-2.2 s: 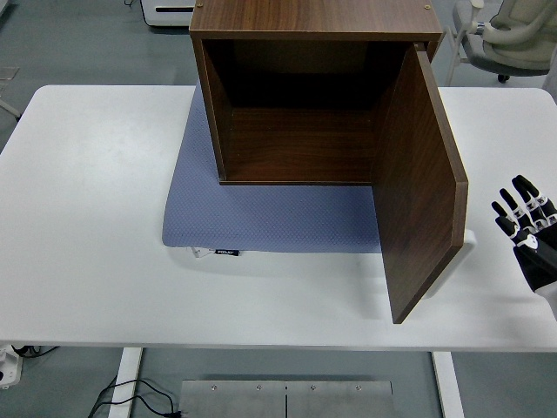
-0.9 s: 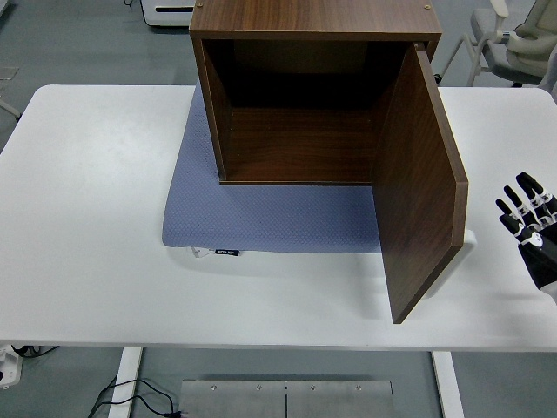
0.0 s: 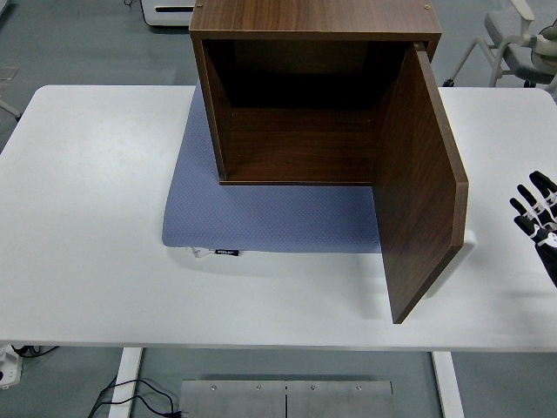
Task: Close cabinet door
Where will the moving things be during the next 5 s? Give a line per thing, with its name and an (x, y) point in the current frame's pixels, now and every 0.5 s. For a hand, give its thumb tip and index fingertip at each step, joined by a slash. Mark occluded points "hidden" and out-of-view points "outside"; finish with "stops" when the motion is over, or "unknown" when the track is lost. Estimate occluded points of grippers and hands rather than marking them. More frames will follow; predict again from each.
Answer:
brown wooden cabinet door with white handle: (418, 184) (418, 184) (418, 184) (416, 184) (405, 184) (389, 182) (374, 177) (355, 167) (339, 156) (330, 149) (321, 139)
black and white five-fingered robot hand: (515, 219)/(511, 199) (547, 233)/(535, 206) (535, 290)/(505, 246) (502, 322)/(463, 264) (456, 341)/(423, 279) (416, 332)/(387, 268) (384, 320)/(362, 255) (347, 303)/(329, 238) (314, 288)/(306, 227) (302, 269)/(302, 212) (288, 247)/(293, 192)

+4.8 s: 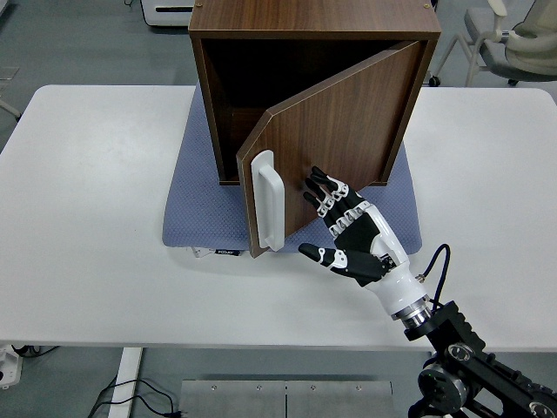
brown wooden cabinet door with white handle: (324, 142) (317, 132) (313, 121) (311, 114) (311, 113) (312, 107) stops
black and white five-fingered robot hand: (299, 247)/(304, 194) (267, 247)/(271, 187) (267, 211)/(273, 165) (270, 186)/(277, 147) (263, 188)/(271, 149) (286, 146)/(286, 132) (283, 167)/(289, 133) (316, 208)/(314, 158) (373, 232)/(369, 183) (451, 197)/(450, 163) (479, 185)/(473, 163)

